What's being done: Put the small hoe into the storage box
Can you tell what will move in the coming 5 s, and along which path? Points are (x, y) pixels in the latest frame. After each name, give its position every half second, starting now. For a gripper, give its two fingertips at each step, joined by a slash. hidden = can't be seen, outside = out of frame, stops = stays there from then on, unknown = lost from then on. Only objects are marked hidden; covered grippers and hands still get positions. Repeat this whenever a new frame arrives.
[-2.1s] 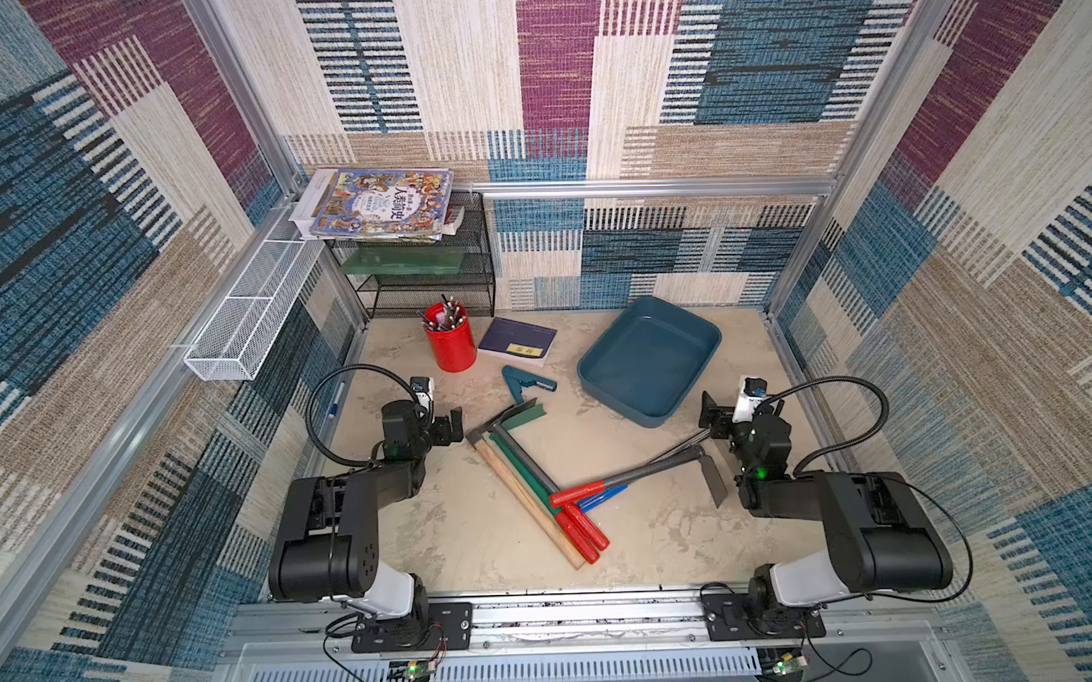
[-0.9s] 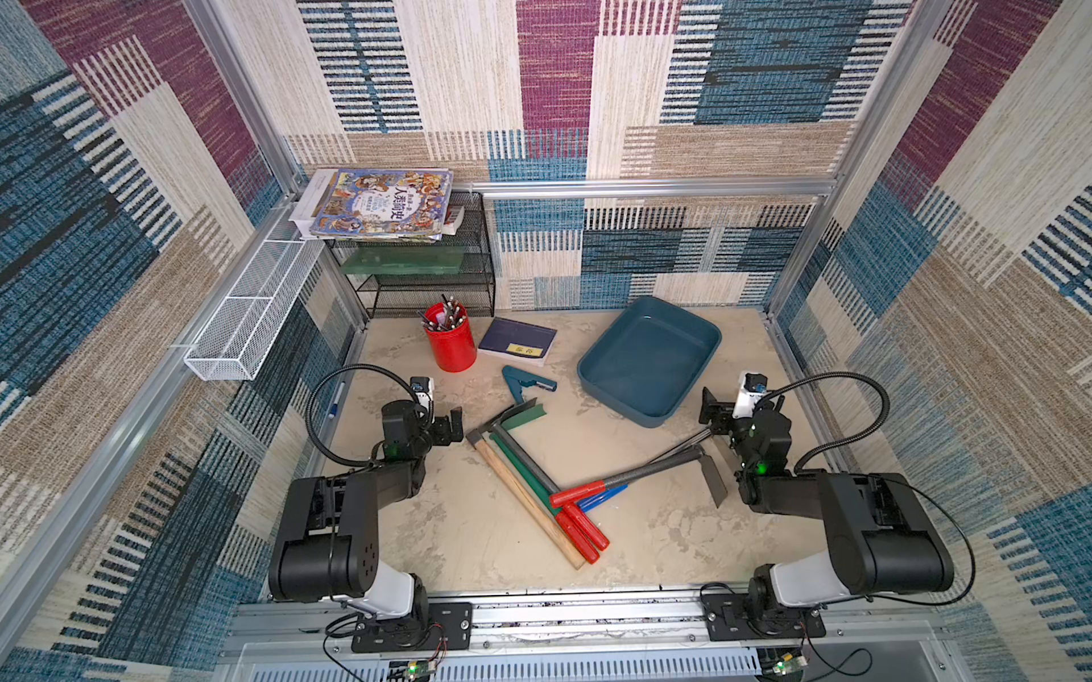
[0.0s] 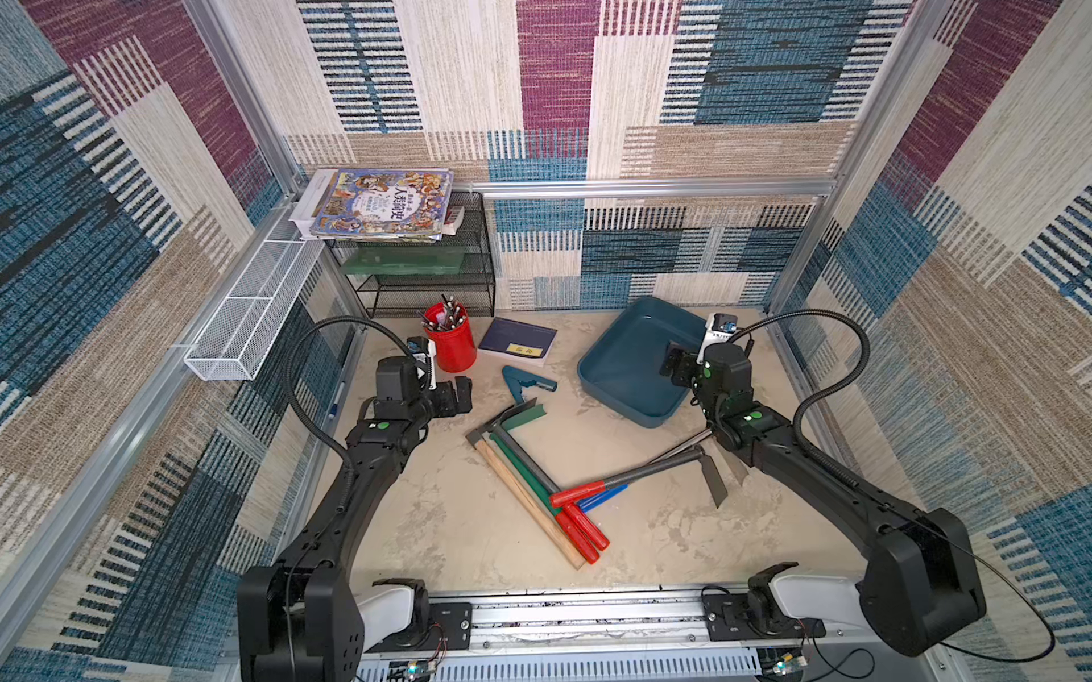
robot's left gripper: (428, 386)/(470, 382) (473, 404)/(518, 412) (490, 427)/(536, 446) (491, 434)/(535, 452) (492, 438)/(536, 456) stops
robot's right gripper: (669, 344)/(711, 352) (635, 386)/(674, 403) (631, 436)/(655, 461) (642, 456)/(661, 480) (645, 459)/(662, 480) (644, 461)/(657, 476) (649, 460)/(658, 471) (649, 460)/(660, 473) (650, 473)/(660, 484) (650, 473)/(658, 482) (654, 464)/(662, 473)

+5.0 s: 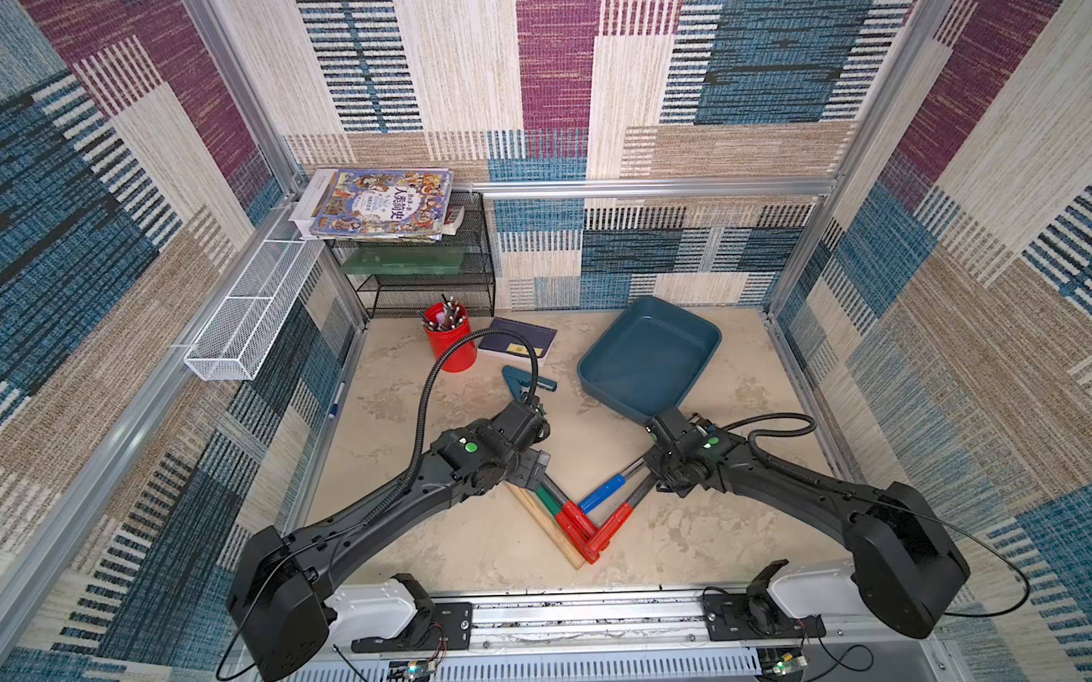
red-handled dark metal hoe: (648, 486) (655, 461) (659, 415) (652, 371) (647, 354) stops
robot's right gripper: (654, 464)/(662, 473) (663, 428)/(672, 435) (665, 382)/(674, 388) (654, 340)/(662, 346) (646, 334)/(653, 339) (632, 338)/(640, 343) (634, 346)/(641, 352) (635, 346)/(642, 351) (628, 339)/(647, 354) (623, 329)/(649, 350) (630, 342)/(661, 365)

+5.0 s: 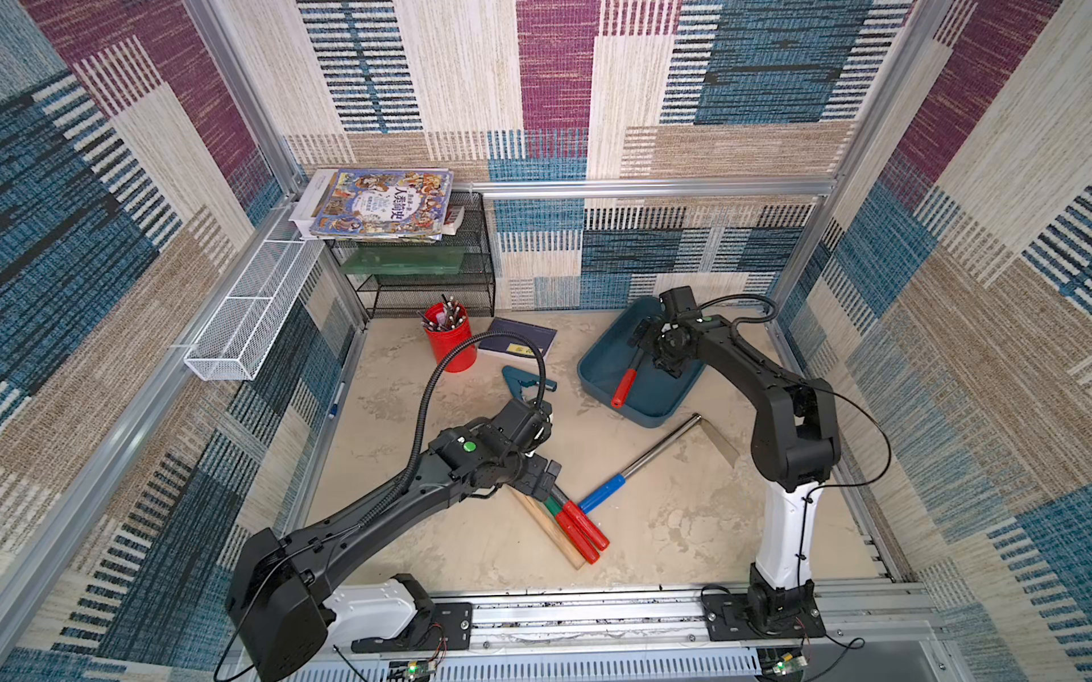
blue-handled steel hoe: (653, 457) (653, 457) (653, 457) (653, 457) (653, 457) (653, 457) (650, 455) (650, 457) (659, 452) (671, 442) (677, 407)
robot's left gripper: (511, 454)/(553, 477) (538, 453)/(575, 478) (543, 442)/(581, 467) (537, 438)/(575, 462) (535, 440)/(574, 463) (534, 441)/(572, 465) (530, 444)/(569, 468) (529, 446)/(568, 469) (538, 446)/(576, 470) (545, 446)/(582, 470) (547, 445)/(584, 469)
robot's right gripper: (630, 342)/(661, 365) (638, 364)/(667, 384) (633, 409)/(659, 427) (627, 440)/(650, 459) (628, 447)/(649, 467) (631, 453)/(650, 471) (631, 456)/(644, 468) (636, 460)/(641, 465) (646, 453)/(654, 460) (662, 439)/(669, 446) (667, 405)/(675, 412)

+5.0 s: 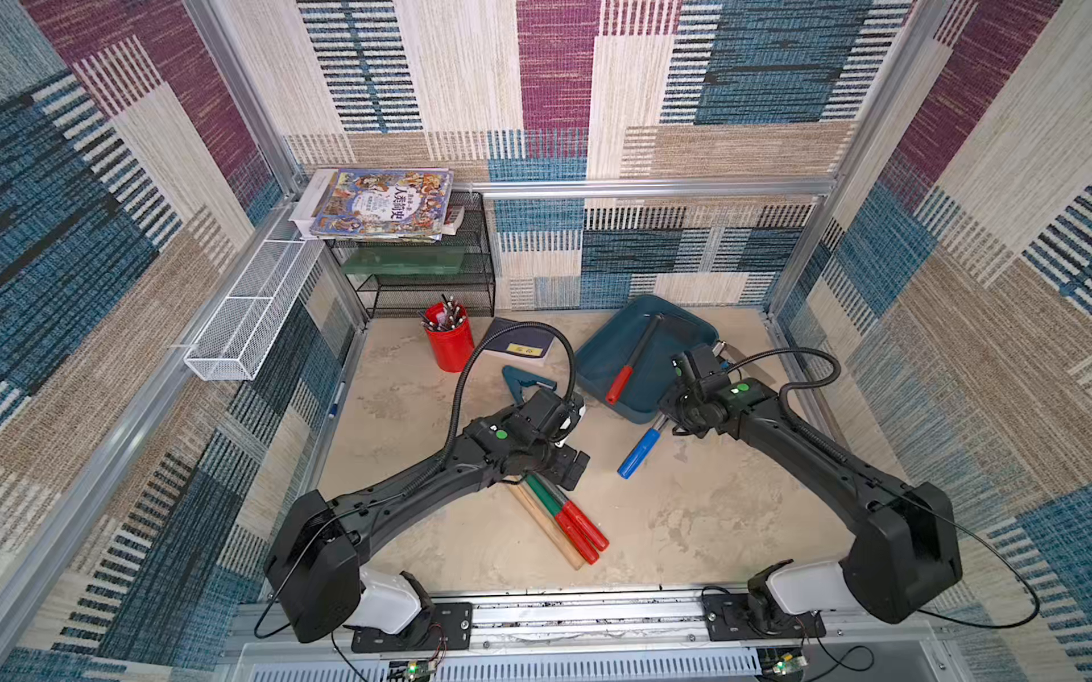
blue-handled steel hoe: (677, 407) (669, 373) (651, 345) (642, 332) (638, 332) (637, 337) (635, 339) (635, 339) (635, 344) stops
robot's right gripper: (667, 405)/(675, 412) (657, 369)/(665, 374) (638, 340)/(645, 345) (628, 325)/(634, 330) (622, 332)/(628, 337) (624, 338)/(629, 343) (619, 343)/(624, 348) (618, 342)/(623, 348) (615, 337)/(625, 349) (610, 328)/(632, 352) (616, 320)/(641, 344)

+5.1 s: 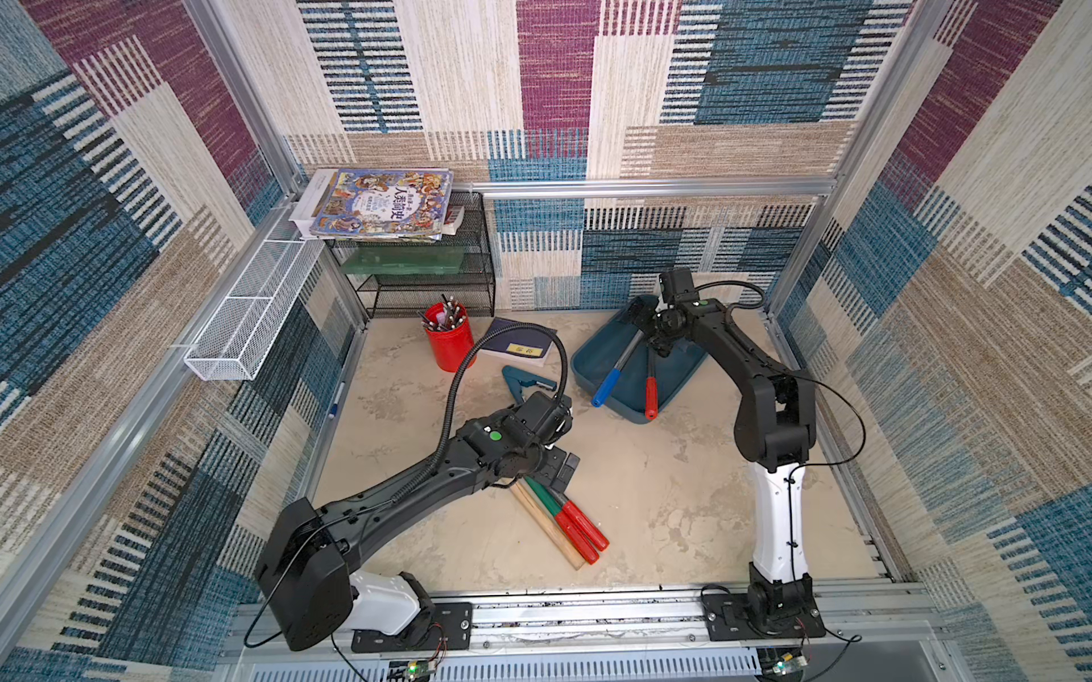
red-handled dark metal hoe: (546, 476) (546, 476) (546, 476) (546, 476) (546, 476) (547, 475) (550, 469) (552, 465) (553, 464) (553, 458) (552, 448)
robot's left gripper: (529, 446)/(570, 470) (510, 436)/(555, 448) (485, 432)/(530, 430) (469, 440)/(513, 431) (462, 448)/(506, 436) (456, 456)/(498, 441) stops
robot's right gripper: (618, 319)/(645, 344) (611, 329)/(642, 343) (577, 361)/(609, 361) (549, 407)/(579, 398) (533, 442)/(558, 430) (527, 466)/(549, 451) (530, 467)/(549, 452) (532, 468)/(550, 453) (533, 462)/(545, 451) (537, 456)/(545, 449) (528, 440)/(536, 433)

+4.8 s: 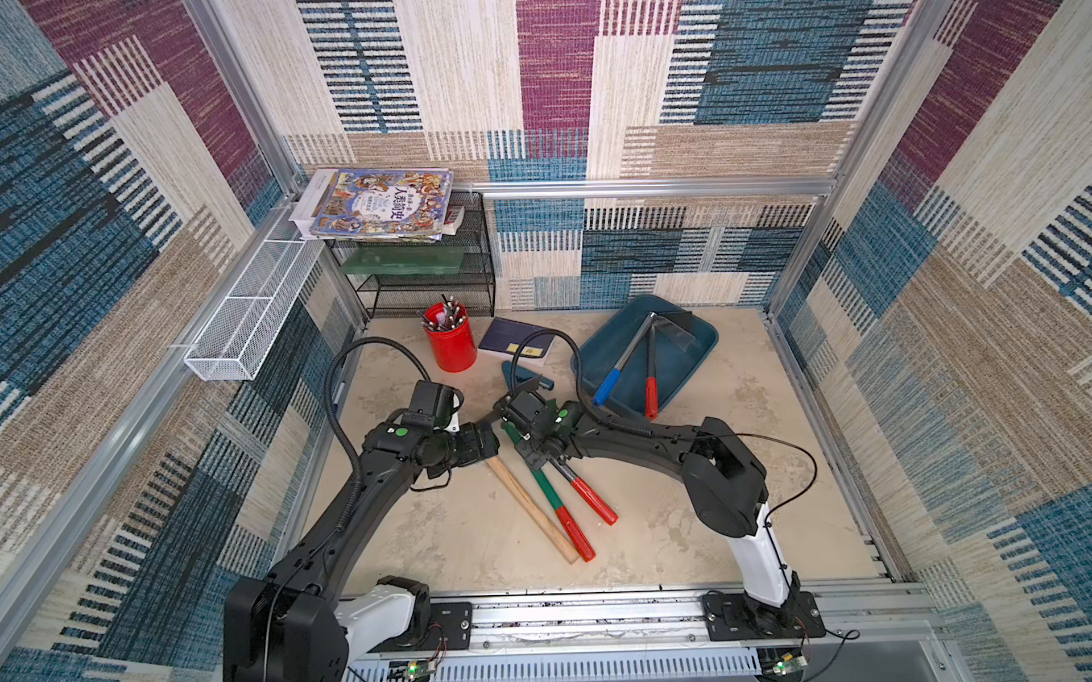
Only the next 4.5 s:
red-handled dark metal hoe: (553, 452) (551, 442) (556, 418) (580, 383) (607, 360) (625, 346) (636, 341) (646, 340) (651, 343) (653, 348)
robot's left gripper: (456, 459)/(498, 443) (456, 458)/(498, 442) (459, 457)/(500, 441) (460, 456)/(501, 441) (474, 451)/(515, 443) (497, 446)/(539, 448) (503, 446)/(545, 451) stops
robot's right gripper: (532, 446)/(539, 439) (528, 431)/(536, 424) (534, 398)/(544, 393) (563, 360)/(573, 359) (597, 339)/(607, 340) (613, 325)/(622, 328) (624, 320)/(633, 324) (635, 321)/(643, 326) (641, 325)/(648, 330) (647, 330)/(655, 335)

